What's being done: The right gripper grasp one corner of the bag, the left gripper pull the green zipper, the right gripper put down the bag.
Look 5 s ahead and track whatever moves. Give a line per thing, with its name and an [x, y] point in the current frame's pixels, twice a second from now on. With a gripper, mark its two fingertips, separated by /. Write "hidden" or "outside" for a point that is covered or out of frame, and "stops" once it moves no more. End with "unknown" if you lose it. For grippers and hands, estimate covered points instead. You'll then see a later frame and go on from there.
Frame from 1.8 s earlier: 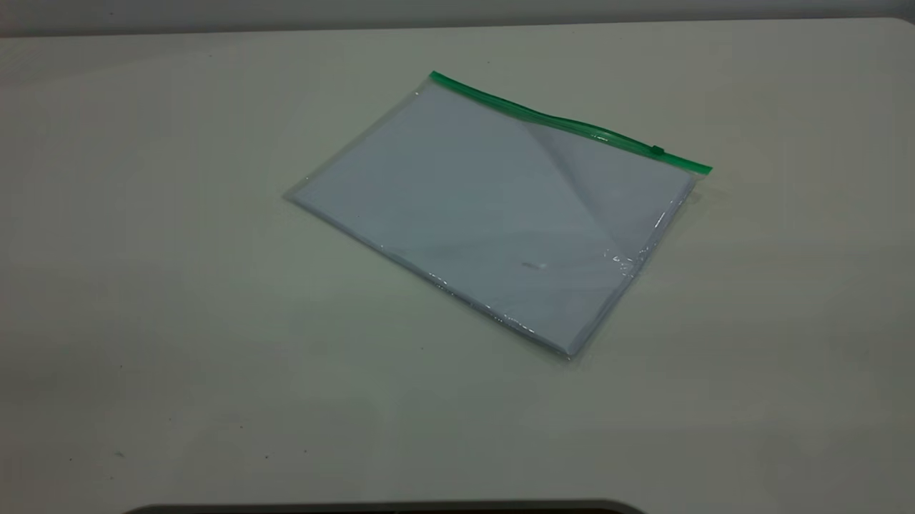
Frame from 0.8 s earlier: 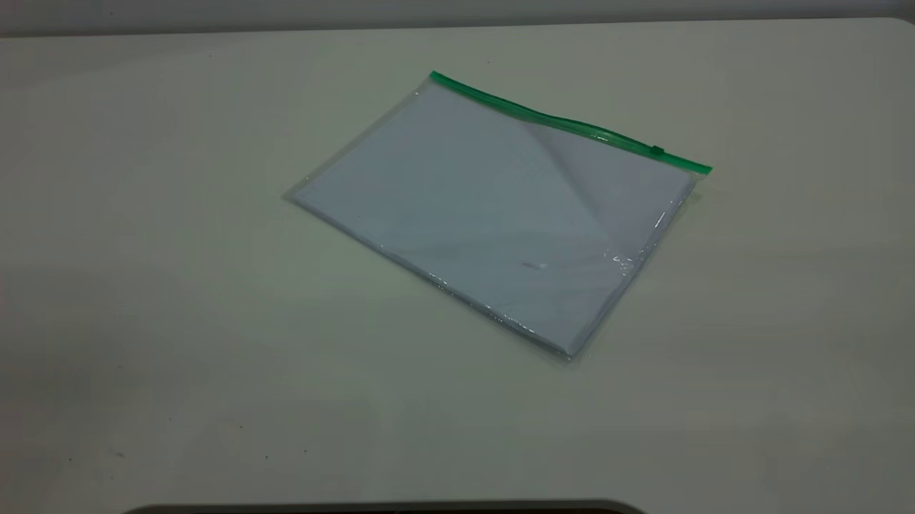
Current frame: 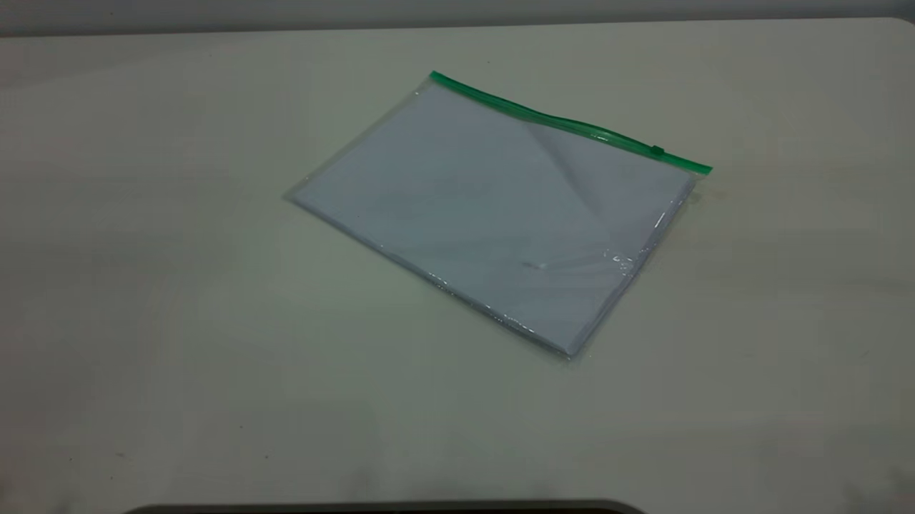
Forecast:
clear plastic bag with green zipper: [500, 206] [500, 206] [500, 206] [500, 206] [500, 206] [500, 204] [499, 203] [490, 204] [417, 237] [392, 236] [393, 234]
robot's left gripper: outside outside outside outside outside outside outside outside [231, 2]/[270, 8] [406, 46]/[429, 61] [492, 70]/[509, 91]
robot's right gripper: outside [836, 101]/[890, 114] [672, 165]/[708, 181] [675, 166]/[701, 185] [666, 178]/[687, 195] [655, 168]/[667, 180] [628, 169]/[638, 177] [632, 174]/[634, 175] [545, 187]/[546, 187] [517, 161]/[518, 160] [520, 163]/[521, 162]

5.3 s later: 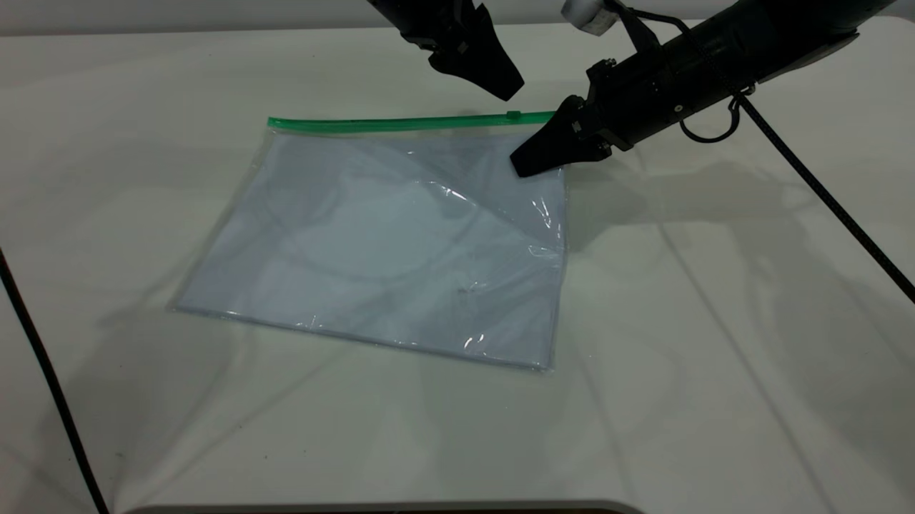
robot's left gripper: [502, 68]/[516, 89] [525, 90]/[536, 111] [526, 97]/[537, 116] [531, 107]/[541, 122] [534, 110]/[539, 118] [535, 112]/[536, 114] [522, 113]/[523, 116] [480, 109]/[481, 111] [400, 109]/[401, 112] [324, 110]/[324, 113] [270, 114]/[271, 117]

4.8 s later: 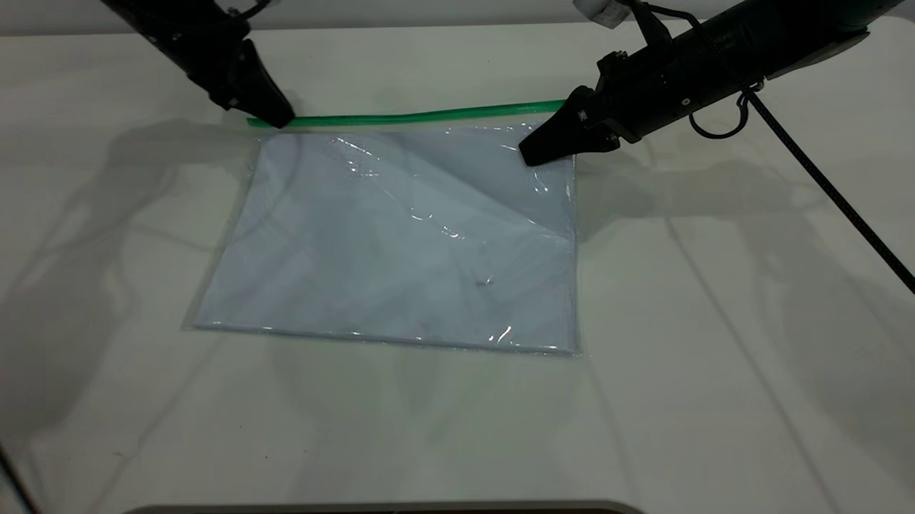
clear plastic bag with green zipper: [402, 231] [409, 232] [416, 232] stops
robot's left gripper: [279, 112]/[280, 115] [270, 113]/[272, 117] [305, 43]/[319, 62] outside outside outside outside outside outside outside outside
robot's right gripper: [531, 152]/[532, 152] [533, 152]/[535, 152] [554, 152]/[577, 145] [606, 13]/[639, 0] outside outside outside outside outside outside outside

